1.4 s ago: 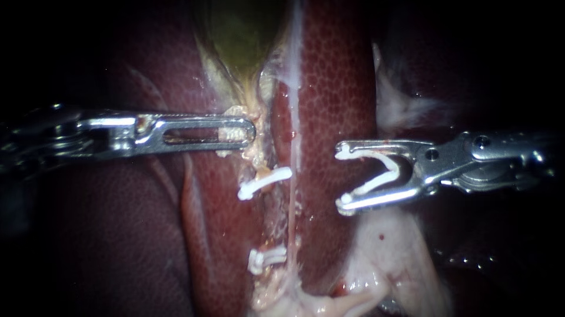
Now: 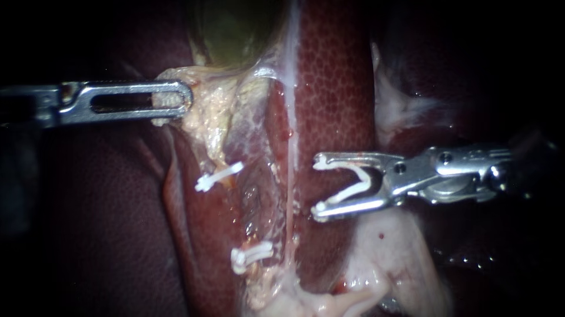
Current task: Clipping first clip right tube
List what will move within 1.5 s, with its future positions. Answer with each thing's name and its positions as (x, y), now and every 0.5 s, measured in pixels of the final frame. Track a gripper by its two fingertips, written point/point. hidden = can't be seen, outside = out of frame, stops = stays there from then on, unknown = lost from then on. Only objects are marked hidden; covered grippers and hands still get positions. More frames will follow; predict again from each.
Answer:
white V-shaped surgical clip: (343, 184) (316, 209) (297, 226) (289, 233)
right gripper: (314, 158)/(313, 217) (294, 188)/(291, 238) (276, 205)/(274, 251) (267, 216)/(265, 256)

